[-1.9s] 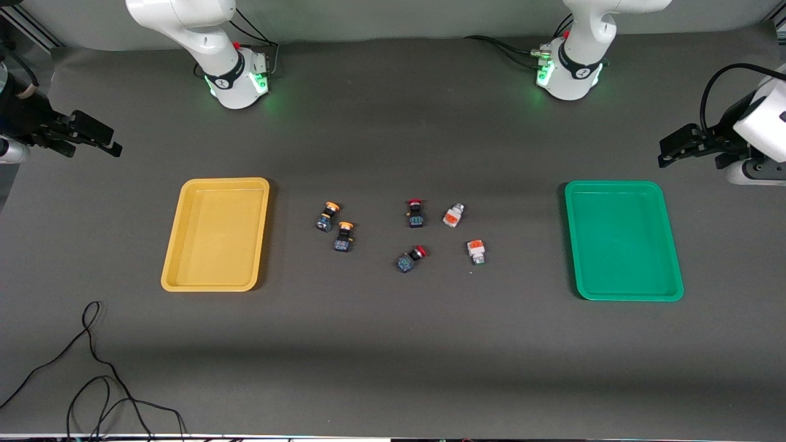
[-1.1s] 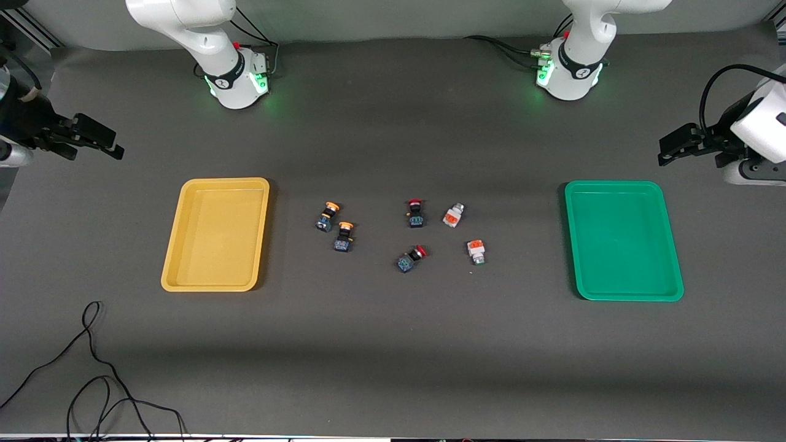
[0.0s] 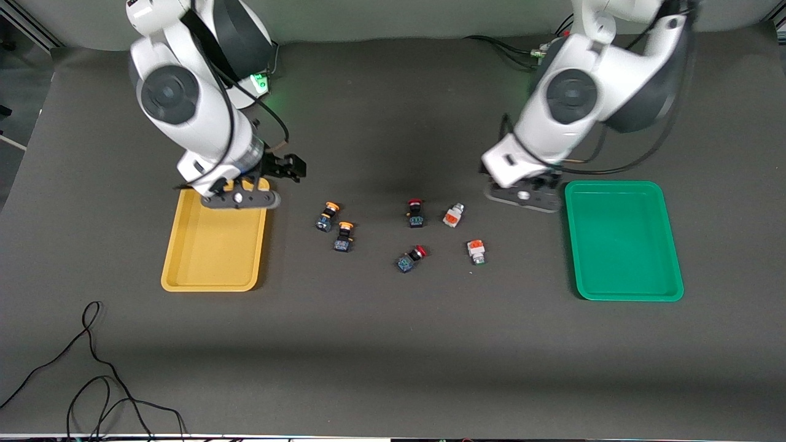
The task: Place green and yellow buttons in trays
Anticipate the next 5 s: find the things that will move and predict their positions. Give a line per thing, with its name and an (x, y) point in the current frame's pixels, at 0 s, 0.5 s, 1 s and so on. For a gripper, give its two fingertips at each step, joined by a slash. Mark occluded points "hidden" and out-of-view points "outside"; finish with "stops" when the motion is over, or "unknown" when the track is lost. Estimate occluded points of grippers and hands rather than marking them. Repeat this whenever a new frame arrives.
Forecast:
yellow-capped black button: (328, 216) (328, 216) (328, 216) (330, 214) (330, 214) (329, 215) (269, 191) (190, 177) (179, 203) (191, 212) (203, 222)
white and orange button: (453, 215) (453, 215) hidden hidden hidden (523, 205) (578, 227) (604, 244) stops
robot's left gripper: (491, 179)/(531, 187) (453, 174)/(489, 187) (443, 201)/(474, 213) (443, 212)/(469, 223) (449, 216)/(462, 220) (502, 206)/(517, 207) (631, 230)/(647, 228) (597, 248)/(611, 247) (608, 243)/(642, 242) (583, 247)/(620, 242) (476, 249)/(511, 245)
robot's right gripper: (255, 180)/(297, 179) (282, 209)/(317, 211) (297, 219)/(326, 227) (310, 218)/(337, 227) (314, 218)/(337, 227) (321, 223)/(333, 228) (273, 211)/(287, 216) (166, 191)/(181, 192) (173, 217)/(187, 217) (179, 223)/(202, 223) (177, 226)/(207, 225)

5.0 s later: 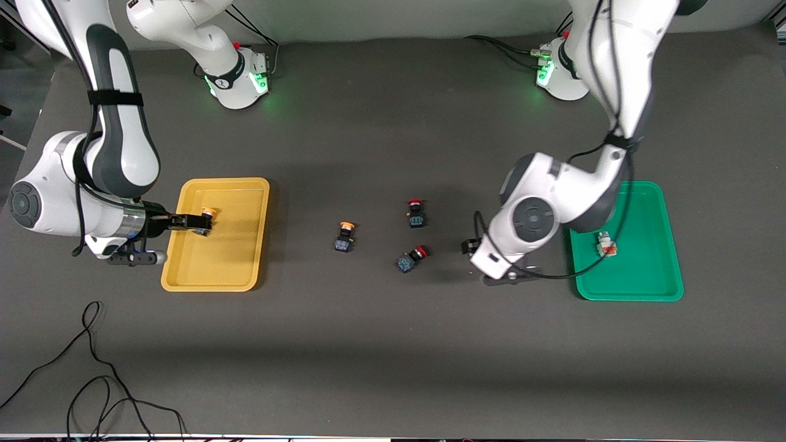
yellow-capped black button: (344, 237) (345, 237) (346, 237) (345, 237) (301, 233) (258, 230) (219, 238) (224, 238) (236, 238) stops
white and orange button: hidden hidden hidden (487, 246) (567, 246) (647, 247) stops
robot's left gripper: (473, 250)/(508, 245) (464, 260)/(494, 254) (468, 255)/(481, 252) (483, 251)/(497, 247) (576, 246)/(592, 243) (663, 249)/(679, 249) (636, 251)/(654, 253) (676, 233)/(717, 238) (720, 184)/(768, 190) (683, 165)/(737, 171) (662, 154)/(716, 159)
robot's right gripper: (180, 227)/(210, 226) (279, 224)/(312, 232) (330, 237)/(360, 248) (335, 241)/(362, 252) (340, 246)/(353, 252) (269, 237)/(284, 242) (189, 237)/(203, 239) (224, 242)/(236, 243) (221, 241)/(244, 244) (198, 253)/(230, 252) (159, 242)/(199, 238)

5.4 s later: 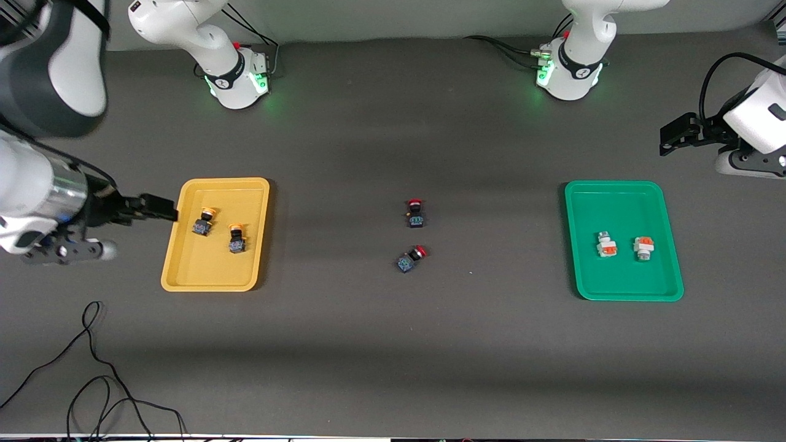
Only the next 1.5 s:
robot's right gripper: (132, 220)/(175, 216) (103, 181)/(147, 177) (101, 190)/(143, 187) (90, 169)/(133, 166)

